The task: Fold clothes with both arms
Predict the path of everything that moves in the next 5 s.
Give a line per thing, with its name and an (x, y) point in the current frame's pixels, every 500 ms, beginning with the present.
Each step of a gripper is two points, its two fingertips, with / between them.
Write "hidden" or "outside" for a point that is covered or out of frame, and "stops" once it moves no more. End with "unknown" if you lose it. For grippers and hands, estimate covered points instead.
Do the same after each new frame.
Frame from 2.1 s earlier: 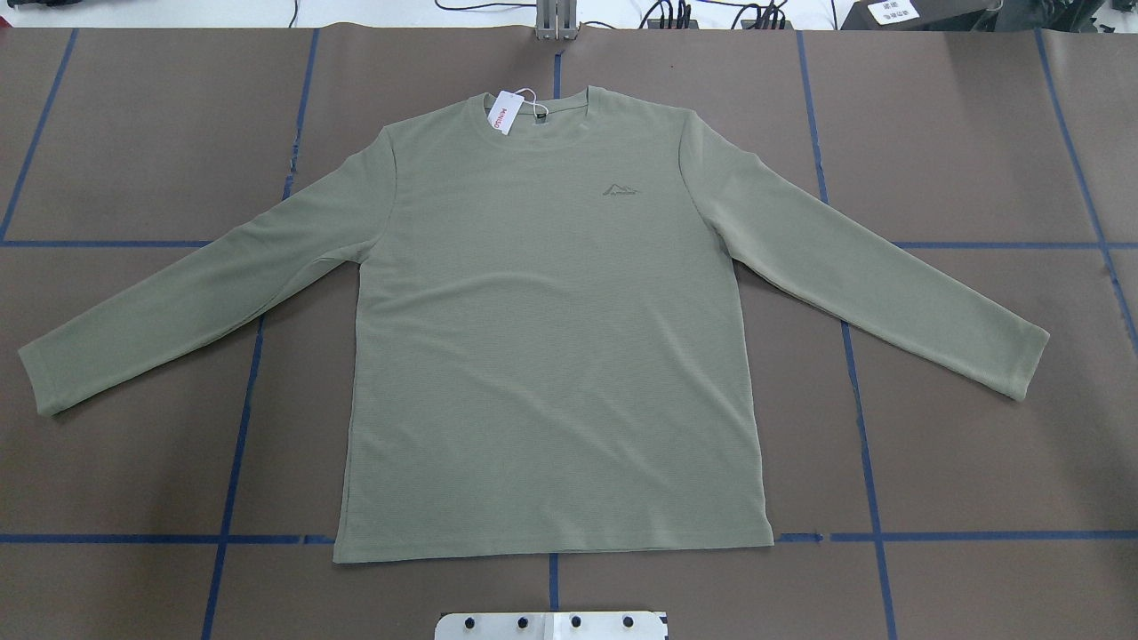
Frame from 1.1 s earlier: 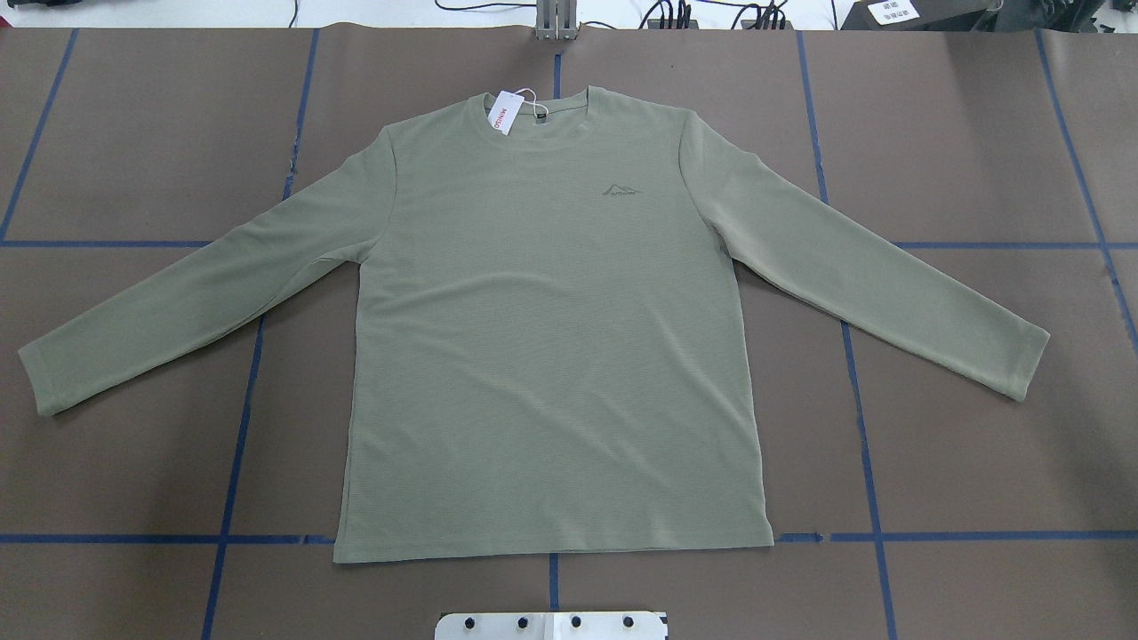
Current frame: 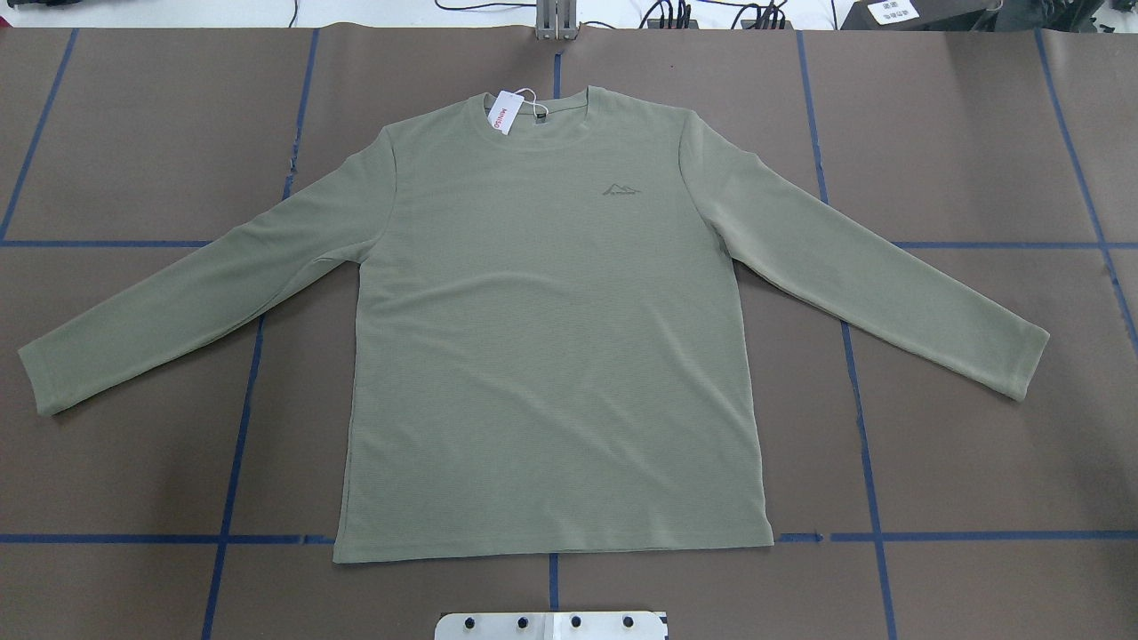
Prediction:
green long-sleeve shirt: (548, 324) (548, 324) (548, 324) (548, 324) (548, 324) (548, 324) (548, 324) (548, 324) (544, 323) (533, 322) (515, 324)
robot's right gripper: outside (1059, 307)/(1111, 305) (1016, 309)/(1058, 307) (1005, 328)/(1047, 327) (1006, 336)/(1048, 334) (1011, 340)/(1052, 338) (1012, 338)/(1044, 336) (1014, 323)/(1016, 323) (1000, 285)/(1002, 285) (879, 221)/(881, 221) (685, 177)/(687, 178)

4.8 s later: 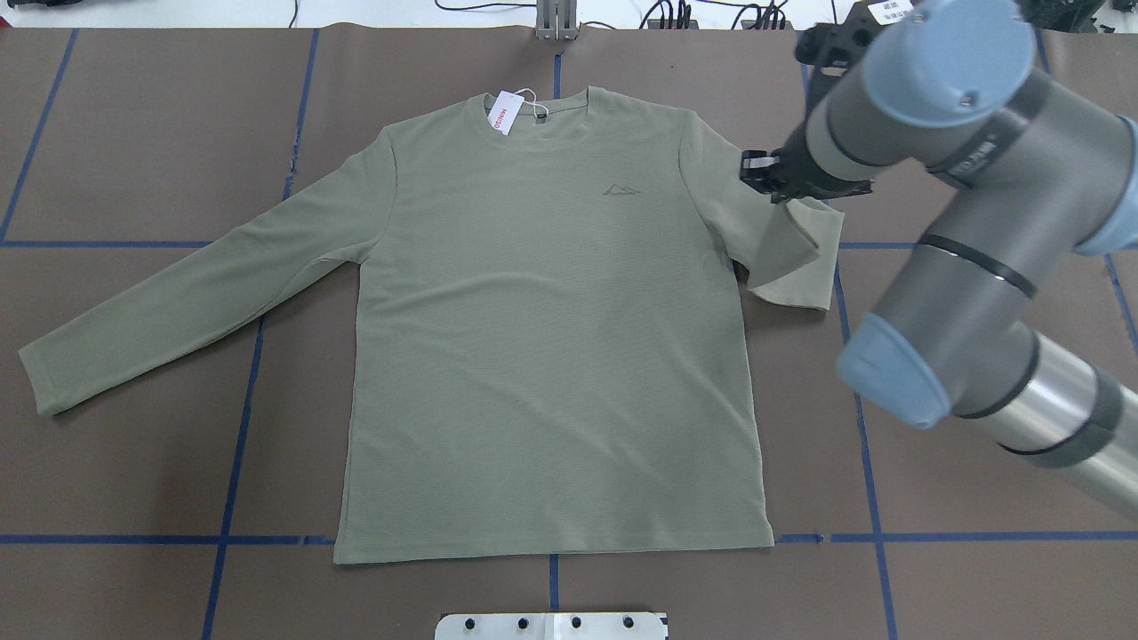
robot's left gripper: outside outside outside outside outside outside outside outside outside/(14, 366) (10, 370)/(59, 412) (27, 387)/(67, 423)
robot's right gripper: (773, 195)/(775, 195) (556, 163)/(558, 163) (412, 186)/(414, 186) (358, 198)/(361, 198) (334, 186)/(369, 192) (338, 123)/(415, 142) (545, 69)/(625, 76) (835, 93)/(910, 83) (1017, 164)/(1091, 147) (1049, 193)/(1124, 177) (1051, 197)/(1126, 181)

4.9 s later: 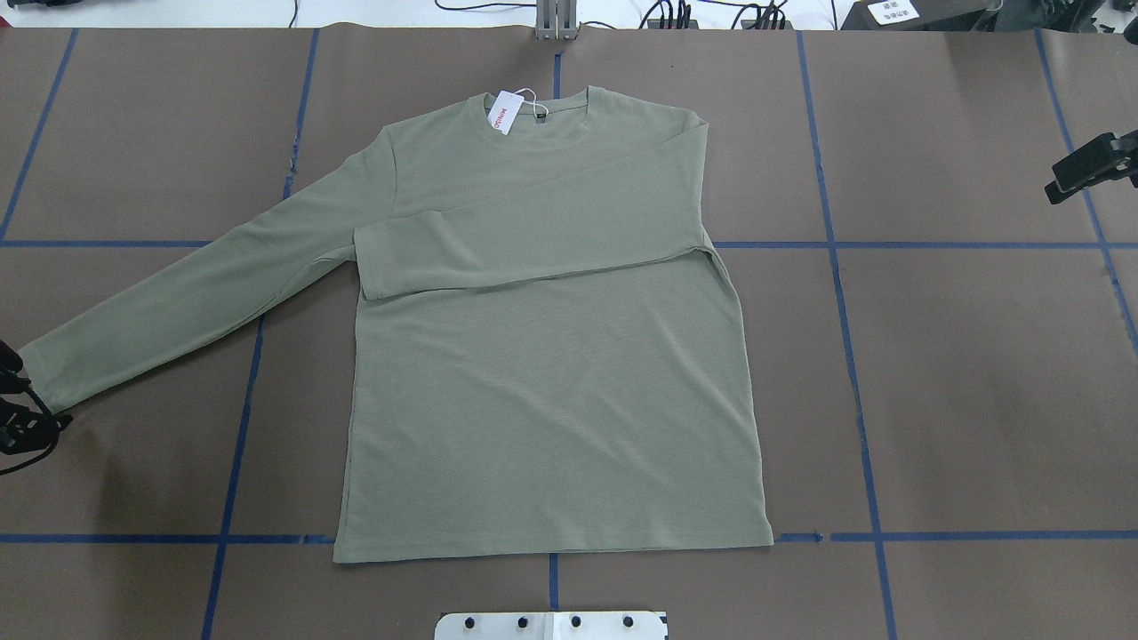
green long-sleeve shirt: (503, 329) (503, 329) (505, 329) (519, 329) (532, 329) (543, 329) stops
robot's left gripper: (24, 384)/(66, 422) (44, 397)/(62, 414) (62, 391)/(63, 393) (136, 264)/(137, 265) (275, 132)/(276, 133) (496, 111)/(498, 111) (636, 187)/(638, 187) (683, 237)/(686, 238) (662, 228)/(717, 241) (512, 171)/(575, 191) (339, 135)/(394, 163)
robot's right gripper: (1051, 197)/(1126, 181) (1052, 197)/(1127, 182) (1056, 203)/(1131, 188) (1080, 223)/outside (1091, 232)/outside (1096, 228)/outside (1101, 225)/outside (1100, 224)/outside (1067, 195)/outside (885, 164)/(954, 150) (691, 188)/(753, 180)

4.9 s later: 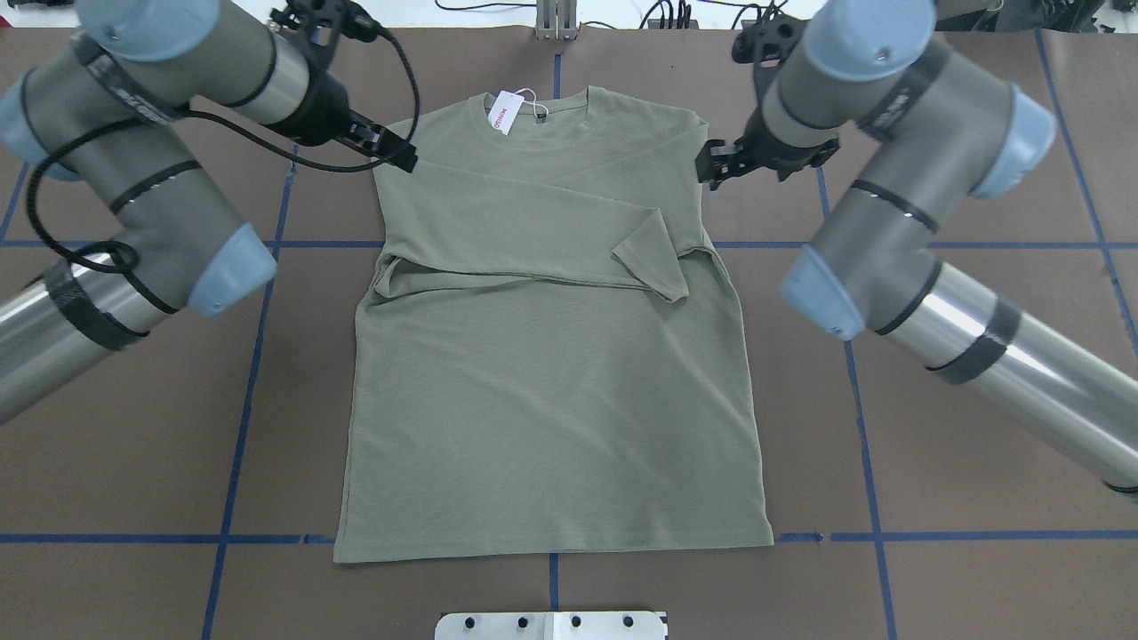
robot's left gripper: (363, 138)/(420, 165) (295, 133)/(347, 165) (290, 136)/(342, 168) (285, 141)/(337, 172) (285, 142)/(337, 173) (286, 142)/(338, 174) (287, 142)/(341, 172) (288, 141)/(342, 170) (288, 141)/(343, 168) (285, 226)/(347, 237) (331, 358)/(393, 351)
robot's right gripper: (718, 182)/(782, 173) (602, 217)/(653, 212) (593, 241)/(631, 236) (599, 251)/(631, 246) (607, 254)/(632, 249) (621, 244)/(622, 244) (680, 215)/(680, 215) (729, 209)/(730, 208) (707, 215)/(733, 207) (660, 251)/(724, 256) (692, 369)/(760, 389)

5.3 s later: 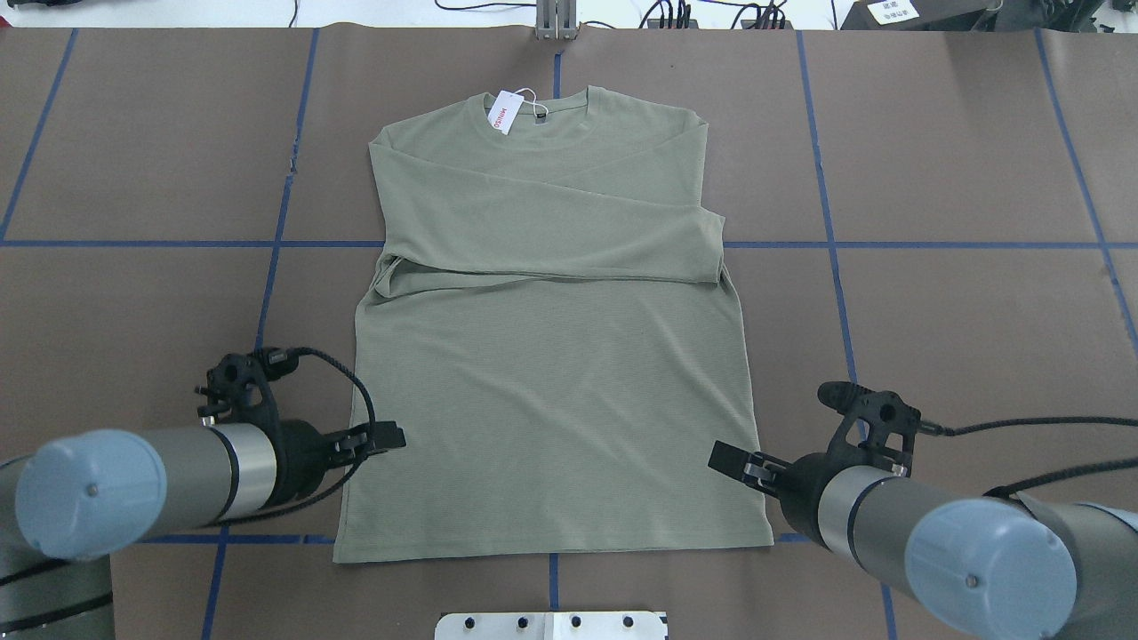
robot's left gripper: (355, 447)/(402, 432) (331, 517)/(376, 500) (321, 535)/(365, 520) (325, 551)/(370, 536) (346, 549)/(377, 539) (367, 542)/(370, 541) (380, 535)/(383, 534) stops
robot's right gripper: (717, 449)/(786, 473) (721, 467)/(789, 493) (722, 464)/(790, 491) (723, 461)/(791, 488) (724, 460)/(791, 487) (724, 463)/(791, 491) (739, 485)/(797, 516) (739, 507)/(792, 532) (740, 516)/(788, 537) (740, 519)/(785, 538) (737, 520)/(773, 536)

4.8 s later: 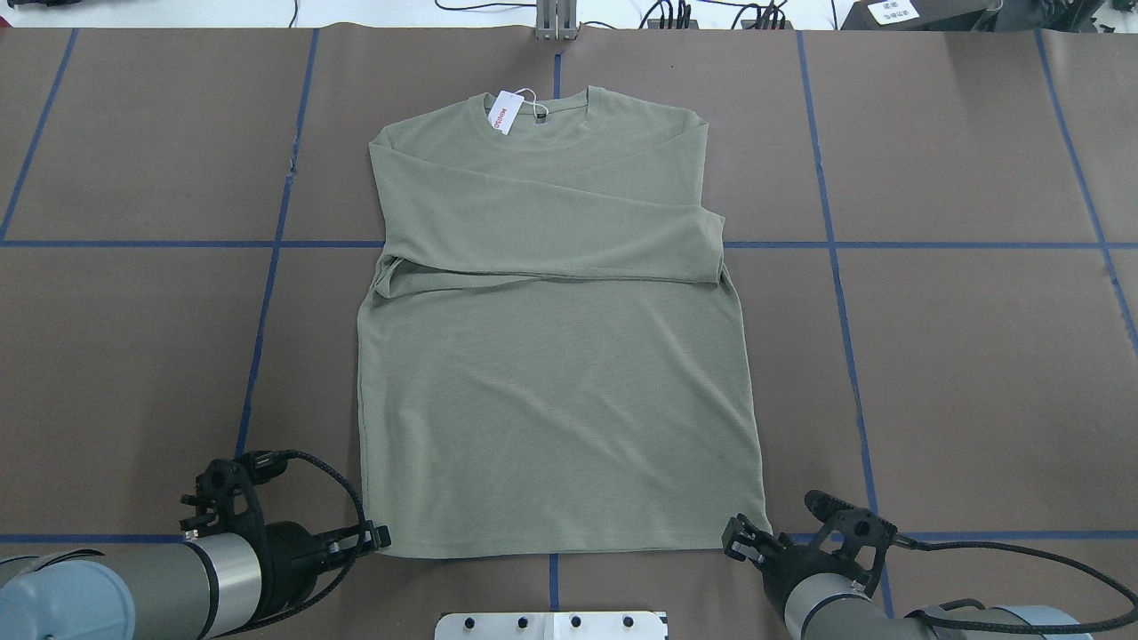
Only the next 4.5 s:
green long-sleeve shirt: (555, 331) (556, 330) (557, 330) (551, 378) (544, 357) (539, 303) (537, 291) stops
robot's left gripper: (384, 535)/(387, 534) (385, 535)/(388, 534) (383, 541)/(386, 540) (320, 592)/(324, 590) (388, 446)/(392, 446) (347, 263)/(351, 263) (350, 202)/(354, 202) (353, 194)/(356, 194) (351, 199)/(353, 199) (336, 203)/(367, 201)
robot's right gripper: (737, 520)/(777, 537) (742, 518)/(756, 524) (756, 499)/(759, 501) (814, 524)/(817, 525) (734, 406)/(737, 407) (722, 258)/(725, 259) (709, 182)/(712, 183) (696, 167)/(698, 167) (690, 161)/(692, 162) (679, 158)/(704, 163)

